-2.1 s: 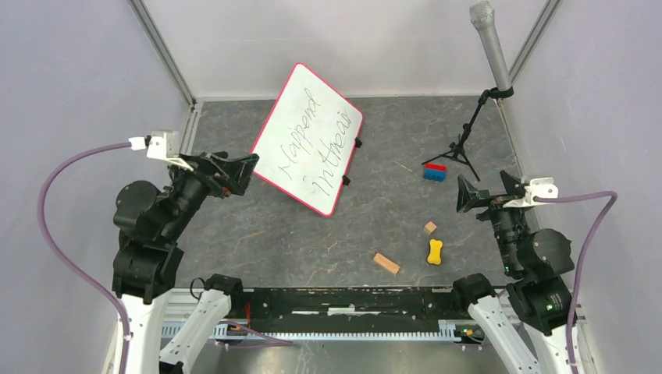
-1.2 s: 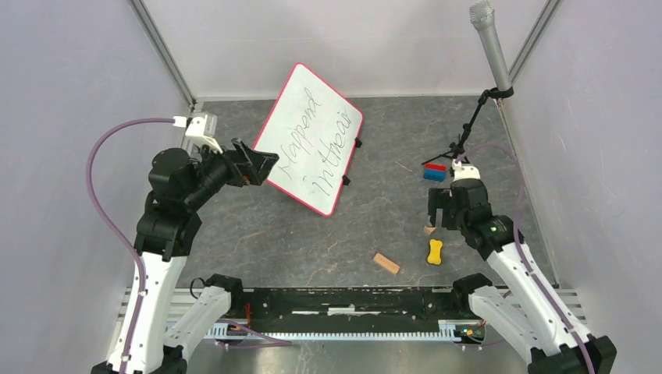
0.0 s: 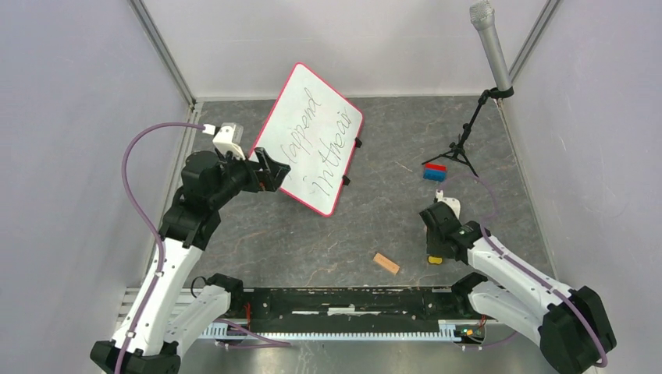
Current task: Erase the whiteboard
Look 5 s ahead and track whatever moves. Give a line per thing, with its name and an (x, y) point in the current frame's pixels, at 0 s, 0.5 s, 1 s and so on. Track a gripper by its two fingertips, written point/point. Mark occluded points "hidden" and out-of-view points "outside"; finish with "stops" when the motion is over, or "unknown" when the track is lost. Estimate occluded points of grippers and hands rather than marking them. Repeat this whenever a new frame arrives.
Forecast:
yellow bone-shaped eraser: (435, 252) (394, 203) (315, 136) (280, 160) (271, 164) (272, 162) (286, 165) (288, 161) (275, 155) (298, 147) (268, 145)
robot's left gripper: (262, 163)/(287, 165) (252, 143)/(280, 140) (236, 144)/(261, 133) (248, 151)/(261, 146) (252, 153)/(259, 150) stops
robot's right gripper: (430, 251)/(439, 252) (395, 211)/(403, 209) (311, 139)/(318, 135) (274, 165)/(279, 160) (271, 171)/(284, 156) (272, 168)/(280, 159) (278, 166)/(284, 160) (297, 169)/(303, 165) (273, 158)/(279, 154) (301, 153)/(307, 150) (267, 148)/(273, 144)

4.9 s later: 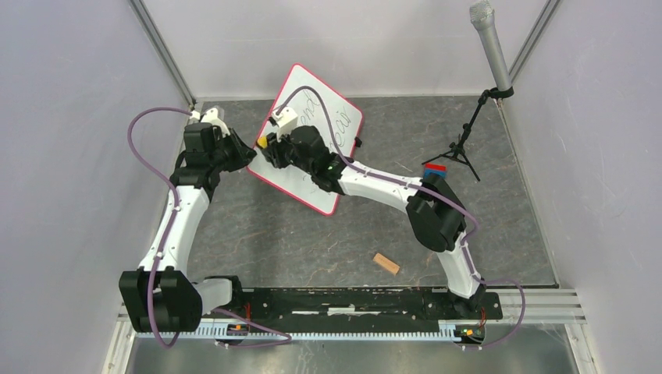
yellow bone-shaped eraser: (265, 146) (296, 141) (278, 141) (305, 136) (282, 130) (302, 126) (291, 127) (309, 127) (289, 130) (314, 127) (281, 124)
robot's right gripper: (266, 148)/(273, 144) (305, 144)/(311, 142) (274, 141)/(280, 137) (309, 143)/(315, 141) (279, 133)/(285, 129) (305, 133)/(312, 131) (291, 125)/(297, 122) (313, 131)/(319, 129) (280, 124)/(287, 121) (315, 128)/(322, 127) (278, 124)/(284, 121)

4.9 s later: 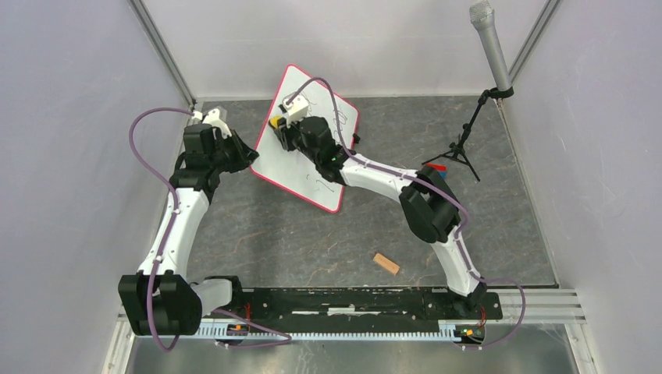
yellow bone-shaped eraser: (277, 126) (309, 110) (291, 132) (302, 132) (301, 136) (307, 138) stops
robot's left gripper: (255, 154)/(257, 153) (256, 154)/(258, 153) (256, 154)/(258, 154) (256, 155)/(259, 153) (249, 138)/(270, 129) (262, 125)/(281, 116) (269, 128)/(287, 119) (270, 130)/(288, 121) (268, 129)/(288, 120) (268, 128)/(287, 119) (273, 130)/(290, 123)
robot's right gripper: (278, 129)/(284, 125) (307, 115)/(314, 112) (292, 136)/(298, 133) (301, 136)/(307, 133) (296, 144)/(314, 134) (303, 146)/(322, 136) (348, 172)/(367, 168) (348, 175)/(358, 175) (345, 173)/(353, 177) (347, 174)/(351, 177) (348, 186)/(348, 187)

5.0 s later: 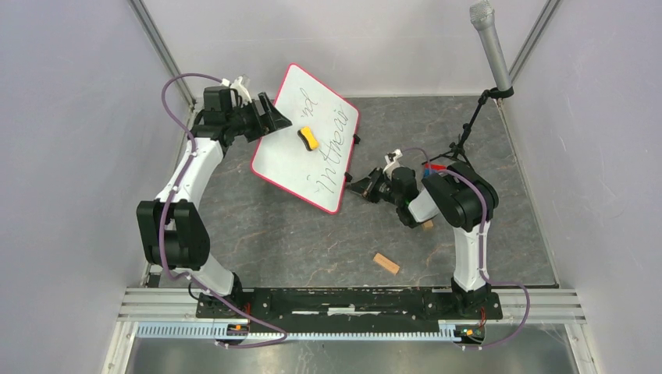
yellow bone-shaped eraser: (308, 138) (308, 139) (307, 140) (307, 146) (307, 147) (308, 147) (307, 143) (302, 131) (297, 120) (294, 117) (321, 107)
robot's left gripper: (272, 130)/(290, 122) (272, 131)/(291, 123) (272, 131)/(291, 123) (269, 130)/(289, 122) (272, 121)/(291, 111) (277, 121)/(290, 114) (280, 120)/(288, 116) stops
robot's right gripper: (348, 186)/(348, 187) (349, 171)/(356, 174) (342, 176)/(344, 178) (343, 178)/(352, 180) (309, 123)/(332, 116) (313, 148)/(334, 140) (306, 151)/(325, 144) (306, 146)/(314, 143) (293, 123)/(300, 121) (290, 121)/(297, 119) (320, 110)/(326, 109)

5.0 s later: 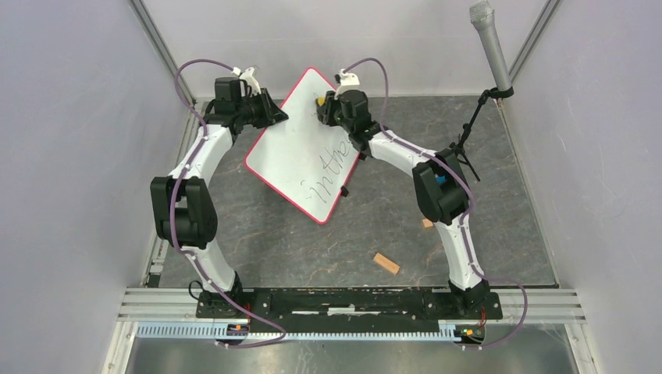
yellow bone-shaped eraser: (322, 106) (306, 110) (307, 107) (301, 105) (325, 102) (332, 107) (331, 105) (329, 102) (300, 94) (330, 89) (314, 96)
robot's right gripper: (319, 110)/(326, 109) (315, 114)/(322, 112) (320, 109)/(326, 108) (303, 108)/(309, 106) (327, 103)/(333, 102) (319, 110)/(340, 105) (329, 104)/(343, 102) (327, 105)/(333, 104) (298, 96)/(304, 93) (330, 92)/(336, 91) (302, 98)/(308, 95)

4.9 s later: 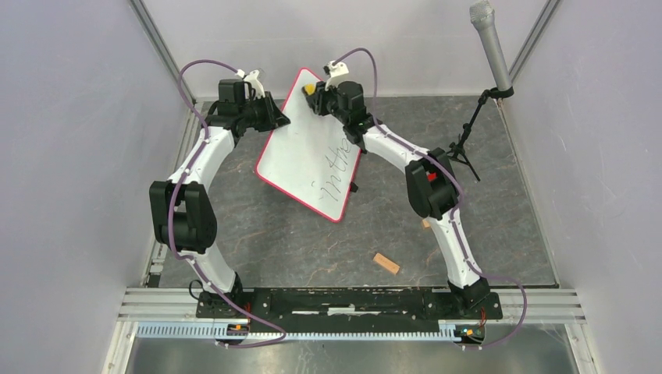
yellow bone-shaped eraser: (310, 95) (328, 100) (327, 104) (327, 104) (327, 104) (327, 103) (317, 97) (332, 102) (349, 115) (353, 122) (354, 124)
robot's left gripper: (286, 121)/(289, 121) (286, 121)/(289, 120) (278, 115)/(290, 110) (291, 106)/(300, 101) (297, 106)/(298, 105) (298, 106)/(299, 105) (298, 107)/(298, 106) (296, 109)/(297, 108) (296, 109)/(297, 108) (287, 113)/(300, 108) (269, 113)/(292, 104)
robot's right gripper: (308, 98)/(314, 96) (325, 102)/(331, 101) (311, 105)/(332, 99) (318, 96)/(334, 92) (317, 97)/(332, 93) (319, 96)/(330, 93) (307, 88)/(316, 85) (320, 93)/(329, 91) (346, 112)/(354, 112) (338, 120)/(355, 120) (338, 124)/(359, 121)

